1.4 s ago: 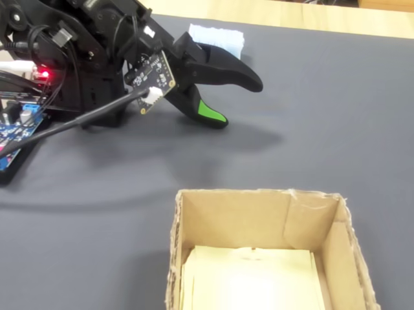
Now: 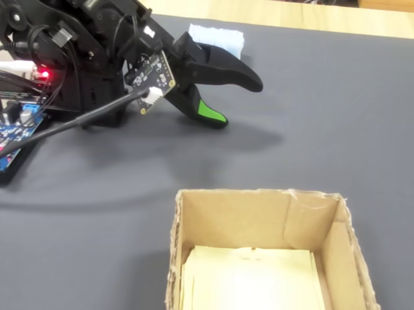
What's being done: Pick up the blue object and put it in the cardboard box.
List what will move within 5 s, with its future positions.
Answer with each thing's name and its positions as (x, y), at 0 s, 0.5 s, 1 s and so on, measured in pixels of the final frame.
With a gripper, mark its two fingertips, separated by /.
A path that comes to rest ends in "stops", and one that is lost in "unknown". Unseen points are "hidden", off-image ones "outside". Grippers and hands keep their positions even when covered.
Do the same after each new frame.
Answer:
light blue thread spool: (215, 45) (215, 45) (215, 45) (215, 45) (215, 45) (217, 45) (248, 43) (284, 41) (306, 55) (289, 120) (282, 199)
black robot gripper: (226, 124)/(260, 88) (222, 112)/(253, 72) (219, 99)/(247, 57) (202, 86)/(227, 45) (203, 58)/(220, 23) (208, 55)/(220, 25) (234, 57)/(250, 31) (270, 57)/(297, 28) (296, 69)/(330, 38) (279, 137)/(310, 119) (280, 162)/(310, 145)

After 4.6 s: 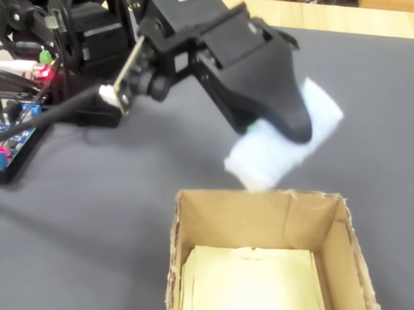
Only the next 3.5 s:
light blue thread spool: (284, 135) (282, 215) (280, 294) (279, 291) (278, 287) (277, 284) stops
black robot gripper: (274, 154)/(303, 139) (282, 164)/(311, 146) (289, 175)/(320, 154) (268, 159)/(300, 133) (247, 142)/(280, 112) (226, 126)/(260, 91) stops

